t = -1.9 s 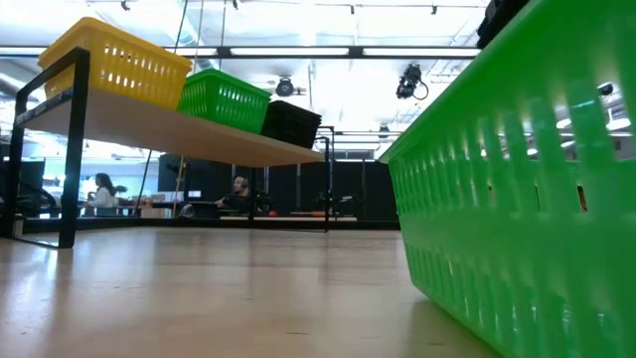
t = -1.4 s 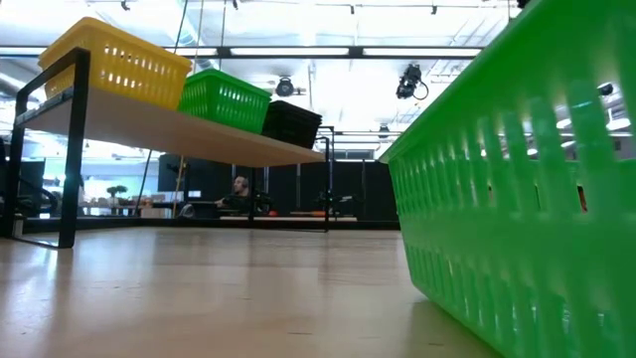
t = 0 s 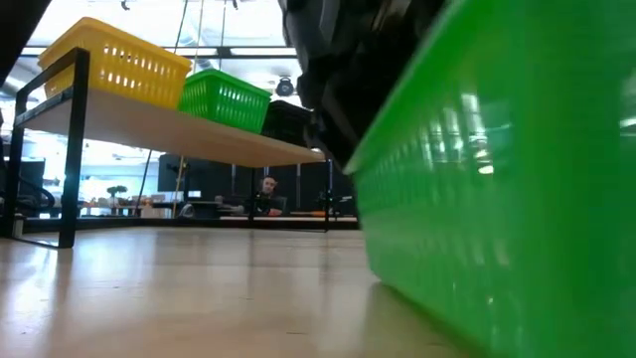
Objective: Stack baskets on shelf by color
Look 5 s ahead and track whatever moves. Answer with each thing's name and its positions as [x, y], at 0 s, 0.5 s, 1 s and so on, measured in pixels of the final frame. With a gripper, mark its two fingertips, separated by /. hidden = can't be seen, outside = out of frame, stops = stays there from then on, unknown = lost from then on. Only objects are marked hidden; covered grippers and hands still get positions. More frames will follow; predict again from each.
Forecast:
green plastic basket: [507, 191] [364, 213] [311, 215] [311, 215] [311, 215] [311, 215] [311, 215] [311, 215] [311, 215] [314, 215] [328, 215]
robot's left gripper: [393, 216]/[413, 210] [272, 207]/[283, 215] [387, 84]/[387, 76] [325, 126]/[306, 119] [264, 112]/[263, 111] [266, 57]/[265, 57] outside outside [212, 73]/[185, 67] [244, 177]/[190, 180] [290, 175]/[256, 184]
robot's right gripper: [603, 71]/[598, 93] [605, 72]/[599, 93] [607, 72]/[600, 93] [634, 58]/[624, 83] outside outside outside outside outside outside outside

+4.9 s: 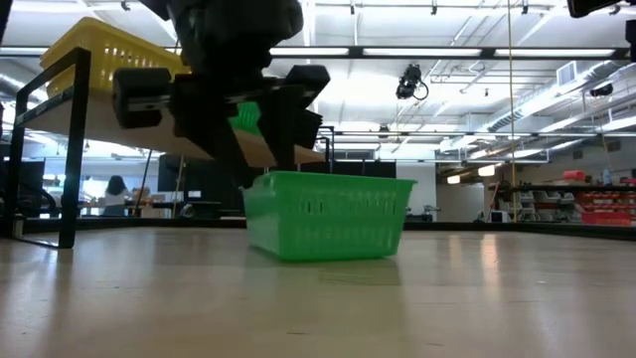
green plastic basket: [326, 215] [336, 215] [336, 215] [336, 215] [342, 215] [347, 216] [347, 216] [347, 216] [378, 131] [356, 75] [322, 25]
robot's left gripper: [292, 174]/[252, 185] [294, 144]/[292, 144] [320, 12]/[320, 12] [273, 130]/[249, 130] [305, 177]/[273, 188] [298, 141]/[297, 141] [287, 130]/[279, 130] [314, 207]/[275, 218] [336, 150]/[335, 150] [321, 89]/[321, 89] [302, 11]/[301, 11]
robot's right gripper: outside outside outside [593, 51]/[597, 73] [609, 41]/[605, 66] [619, 39]/[611, 66] [608, 38]/[606, 64] [595, 23]/[597, 52] [591, 15]/[591, 46] [594, 15]/[589, 46] [582, 33]/[578, 61]

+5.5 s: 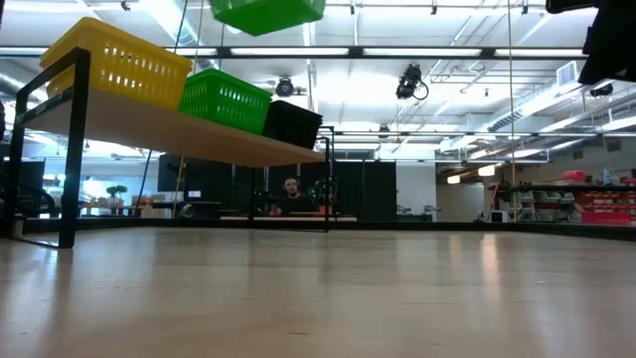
green plastic basket: [267, 0] [249, 4] [246, 40] [225, 53] [220, 62] [218, 83] [224, 97] stops
robot's left gripper: outside outside [229, 33]/[228, 33] [205, 45]/[204, 45] [193, 58]/[193, 58] [190, 77]/[183, 76] [209, 35]/[199, 30] outside outside outside outside
robot's right gripper: [585, 54]/[581, 81] [602, 69]/[600, 96] [606, 66]/[603, 94] [620, 71]/[615, 99] [619, 71]/[615, 99] [614, 72]/[612, 99] [613, 72]/[612, 99] [599, 72]/[599, 99] [600, 58]/[595, 88] outside/[624, 80] outside

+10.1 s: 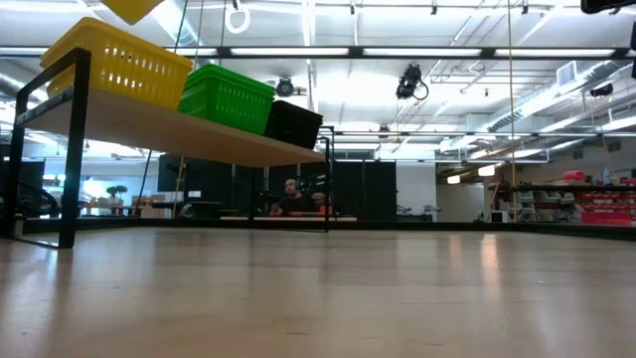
yellow plastic basket: [131, 2] [124, 11] [120, 24] [116, 35] [113, 52] [112, 62] stops
robot's left gripper: outside outside [73, 13]/[70, 12] [69, 31]/[62, 29] [75, 36]/[55, 31] [89, 42]/[55, 31] [98, 27]/[69, 16] outside outside outside outside
robot's right gripper: outside [621, 52]/[623, 83] [606, 57]/[612, 87] [605, 57]/[612, 87] [605, 55]/[611, 85] outside outside [626, 30]/[634, 66] outside outside outside

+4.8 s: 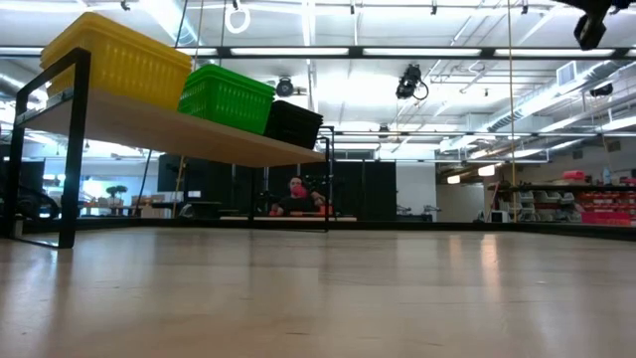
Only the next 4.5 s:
robot's right gripper: outside outside outside [527, 4]/[527, 5] [522, 16]/[521, 17] stops

